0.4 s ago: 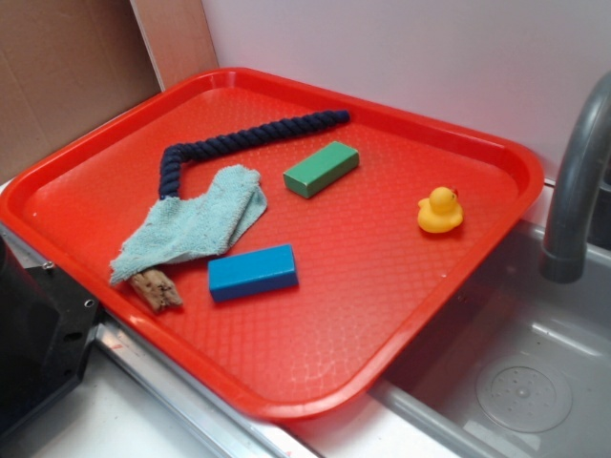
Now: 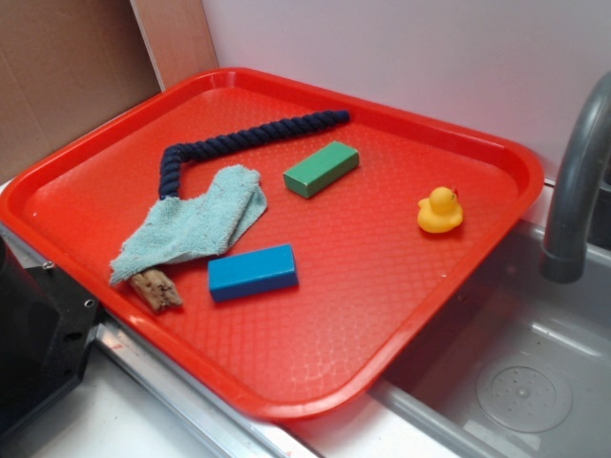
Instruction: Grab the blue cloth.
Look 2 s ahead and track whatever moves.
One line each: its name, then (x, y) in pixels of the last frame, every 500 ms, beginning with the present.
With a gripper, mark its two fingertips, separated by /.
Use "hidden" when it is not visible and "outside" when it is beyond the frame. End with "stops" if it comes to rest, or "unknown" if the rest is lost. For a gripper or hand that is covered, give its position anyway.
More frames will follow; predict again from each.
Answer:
robot's right gripper: outside (152, 108)/(182, 139) (205, 198)/(233, 236) (214, 211)/(243, 241) (205, 211)/(221, 224)

